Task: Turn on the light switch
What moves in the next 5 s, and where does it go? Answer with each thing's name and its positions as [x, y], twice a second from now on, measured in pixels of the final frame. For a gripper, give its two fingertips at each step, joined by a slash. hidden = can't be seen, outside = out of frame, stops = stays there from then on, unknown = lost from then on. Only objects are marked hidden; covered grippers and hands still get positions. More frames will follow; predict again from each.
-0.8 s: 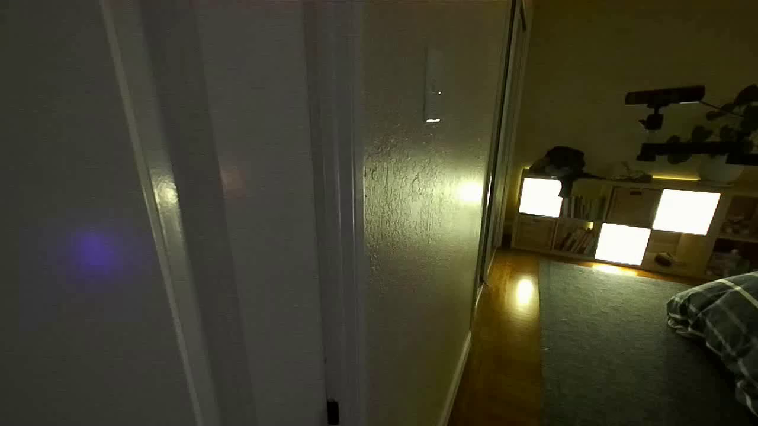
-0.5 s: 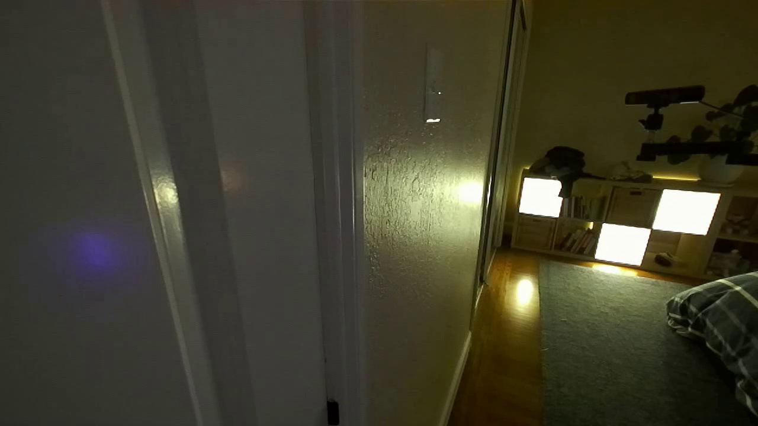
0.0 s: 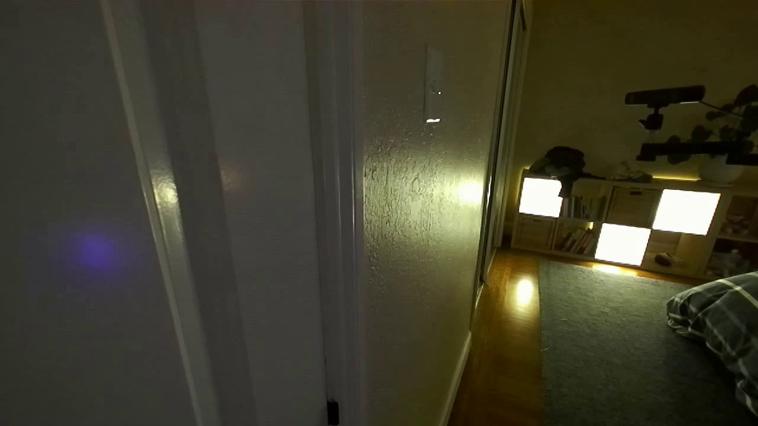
black robot gripper: outside outside [624, 80]/[634, 88] [597, 89]/[608, 95] [560, 101]/[573, 105] [524, 112]/[539, 115] [484, 114]/[497, 116] [458, 110]/[468, 113] [447, 102]/[454, 106] [442, 96]/[449, 101] [443, 93]/[450, 97]

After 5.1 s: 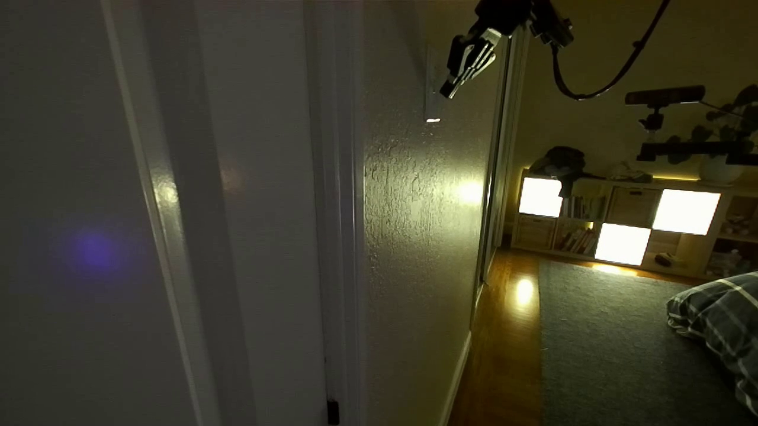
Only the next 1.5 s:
black robot gripper: [443, 92]/[450, 97] [468, 103]/[475, 107] [493, 114]/[500, 117] [513, 123]/[520, 125]

